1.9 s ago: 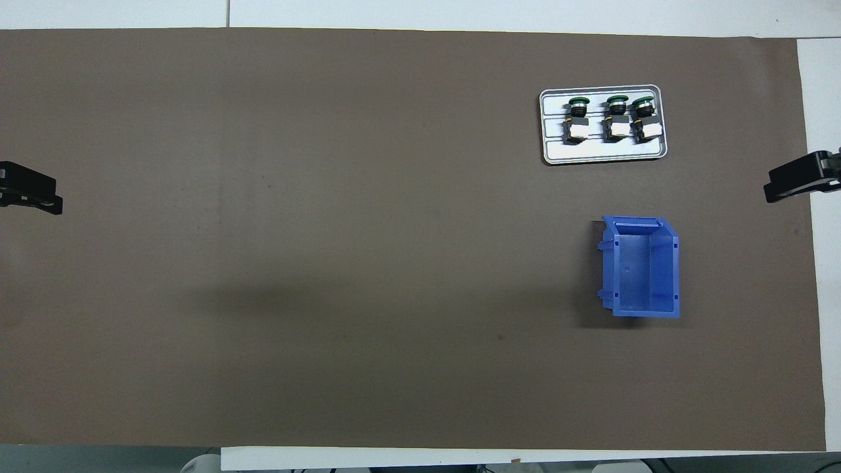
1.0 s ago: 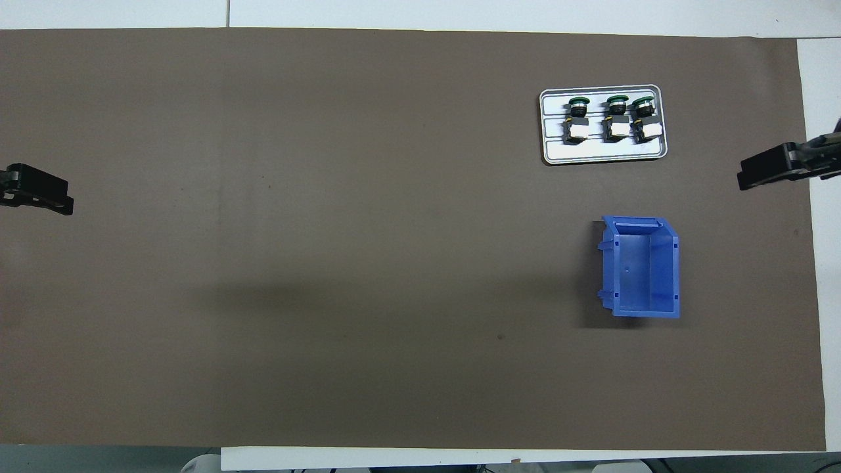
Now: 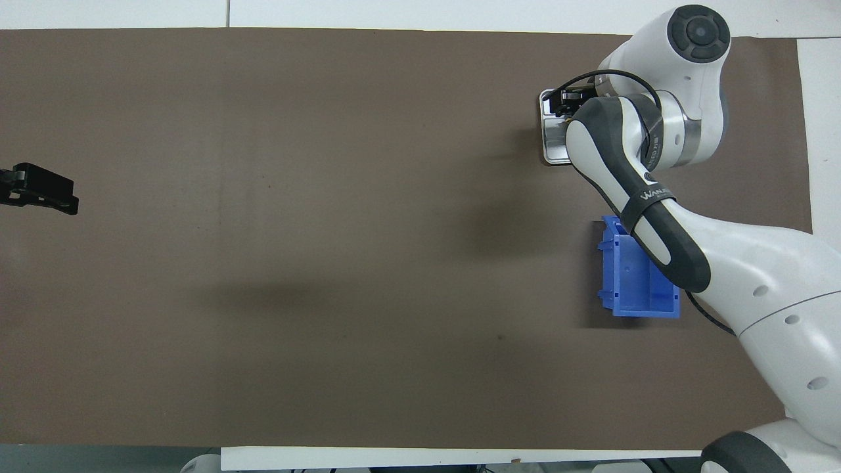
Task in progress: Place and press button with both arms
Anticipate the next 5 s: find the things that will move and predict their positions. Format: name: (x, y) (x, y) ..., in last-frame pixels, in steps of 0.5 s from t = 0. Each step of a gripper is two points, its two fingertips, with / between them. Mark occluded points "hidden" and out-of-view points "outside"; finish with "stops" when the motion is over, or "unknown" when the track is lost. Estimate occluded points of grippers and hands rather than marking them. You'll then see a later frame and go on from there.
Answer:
robot's left gripper: (67, 206)/outside (69, 206)/outside (69, 205)/outside (69, 205)/outside (69, 205)/outside (69, 205)/outside (69, 205)/outside (68, 205)/outside (67, 204)/outside (81, 201)/(4, 215) (189, 210)/(121, 239)
robot's right gripper: (600, 109)/(559, 110) (596, 118)/(557, 119) (594, 127)/(558, 128) (591, 125)/(572, 126) (572, 134)/(550, 131) (451, 199)/(432, 187) (406, 216)/(399, 198) (398, 229)/(398, 210) (396, 246)/(395, 204) (500, 195)/(486, 138) (696, 186)/(650, 133)

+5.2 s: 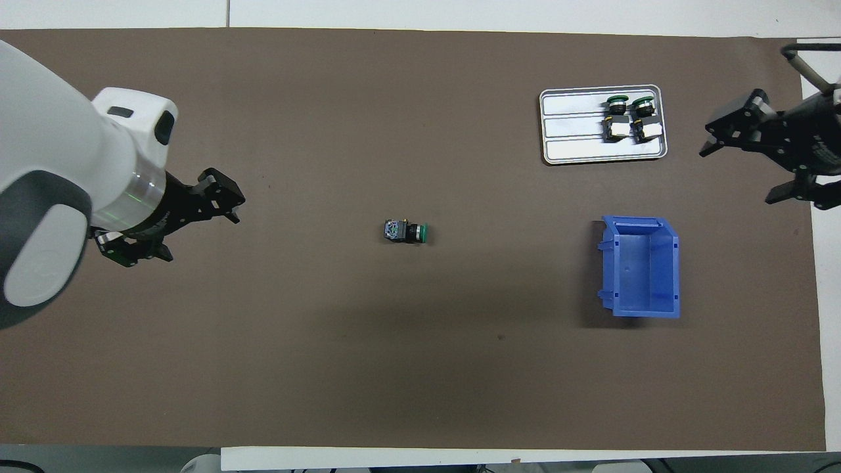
robot's left gripper: (228, 216)/(167, 251) (318, 217)/(279, 263) (358, 213)/(333, 261) (375, 210)/(351, 257) (406, 215)/(392, 261) (417, 216)/(407, 260) (416, 211)/(408, 254) (415, 212)/(407, 252) (413, 220)/(409, 243) (413, 223)/(410, 239) (413, 211)/(411, 228)
robot's right gripper: (761, 193)/(702, 150) (794, 195)/(721, 186) (803, 205)/(730, 203) (809, 210)/(737, 208) stops

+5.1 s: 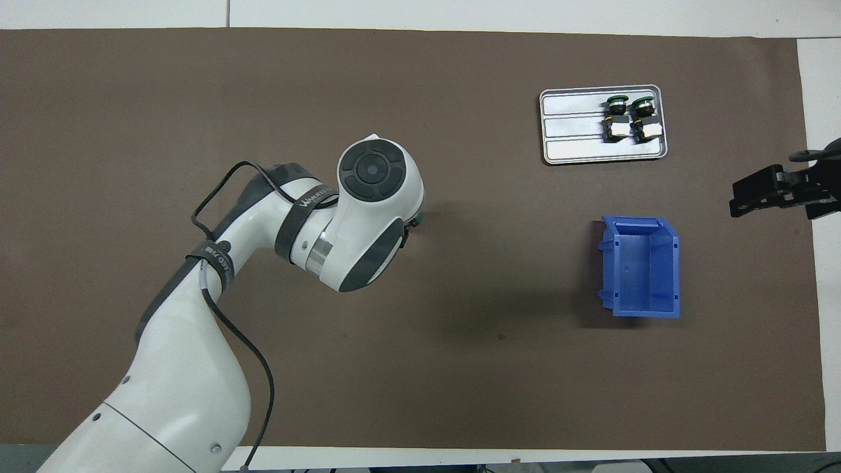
green push button: (402, 218) (407, 203) (412, 188) (412, 193) (411, 202) (414, 205) (417, 208) (416, 210) (410, 208) stops
robot's left gripper: (405, 201)/(403, 217) (399, 185)/(398, 202) (411, 177)/(412, 194) (397, 172)/(398, 190) (410, 190)/(411, 207) (417, 196)/(419, 213) (417, 196)/(419, 213) (417, 198)/(419, 215) (412, 191)/(416, 220) (407, 182)/(413, 220) (403, 180)/(409, 222)

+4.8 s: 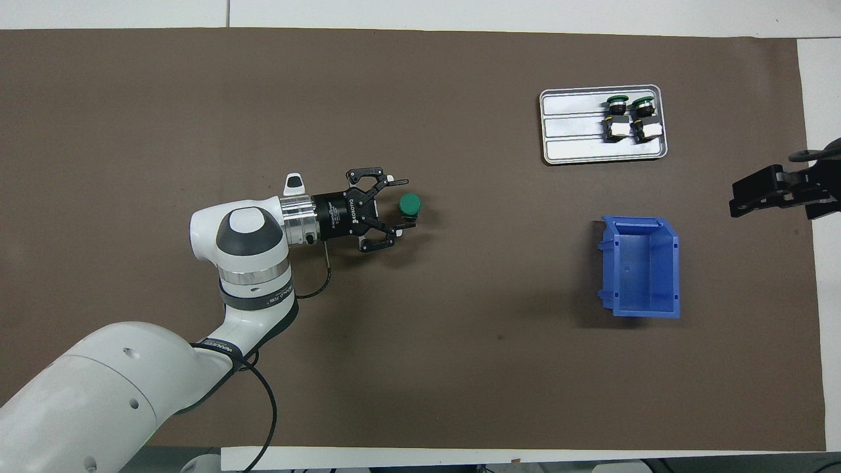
robot's left gripper: (403, 180)/(410, 220) (404, 190)/(404, 233) (403, 210)/(394, 245) (401, 207)/(388, 228) (388, 199)/(383, 204) (409, 202)/(407, 204) (411, 200)/(410, 201) (410, 200)/(408, 202) (410, 201)/(409, 202) (405, 195)/(403, 197) (318, 158)/(297, 178)
robot's right gripper: (807, 210)/(735, 209) (807, 210)/(735, 209) (807, 210)/(735, 209) (807, 210)/(735, 209) (807, 210)/(735, 209) (807, 210)/(735, 209) (807, 210)/(735, 209) (807, 210)/(735, 209) (807, 210)/(735, 209) (801, 209)/(729, 209) (780, 191)/(707, 194)

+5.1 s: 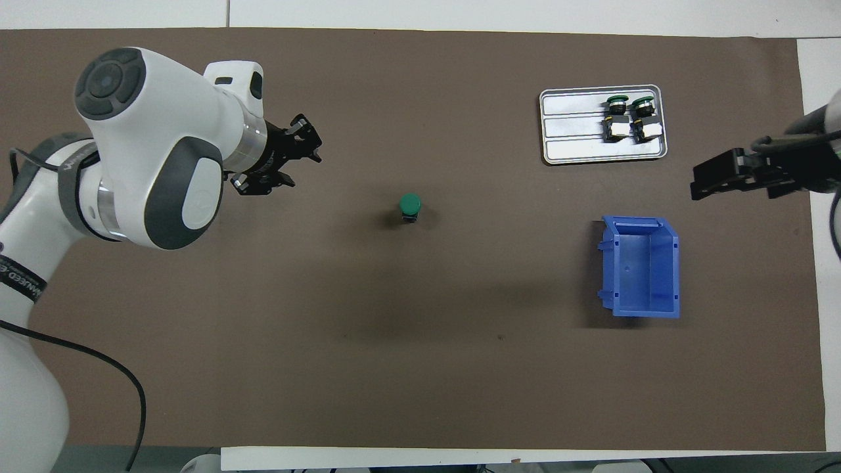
green push button: (410, 208) (410, 208) (410, 208) hidden hidden hidden (650, 203) (650, 247) hidden hidden hidden
robot's left gripper: (309, 155)/(285, 178) (246, 149)/(203, 180) (158, 161)/(104, 186) (76, 181)/(6, 200) (47, 190)/outside (49, 189)/outside (55, 188)/outside (65, 185)/outside (71, 186)/outside stops
robot's right gripper: (762, 189)/(691, 190) (508, 183)/(447, 174) (438, 187)/(388, 176) (435, 207)/(391, 197) (425, 208)/(404, 203) (511, 157)/(492, 156) (675, 200)/(655, 204) (663, 246)/(645, 249) (652, 257)/(635, 260) (644, 257)/(624, 262) (651, 250)/(624, 257)

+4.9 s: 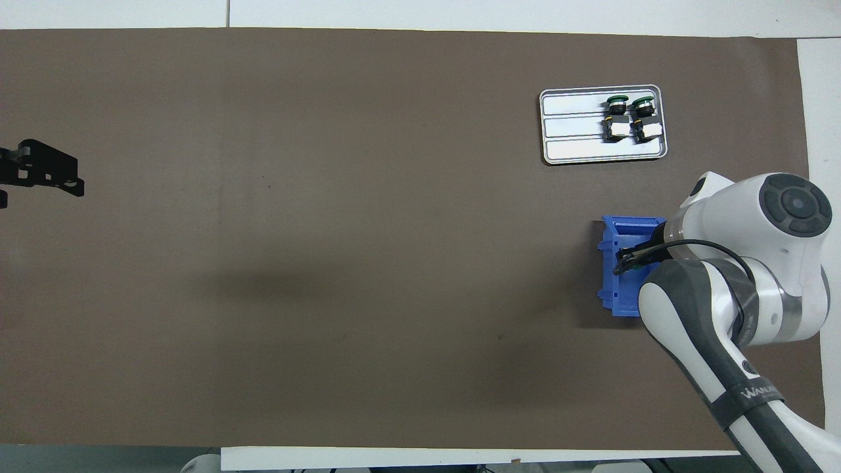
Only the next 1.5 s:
robot's right gripper: (648, 251)/(623, 258) (710, 216)/(653, 230) (801, 186)/(728, 202) (804, 181)/(731, 194)

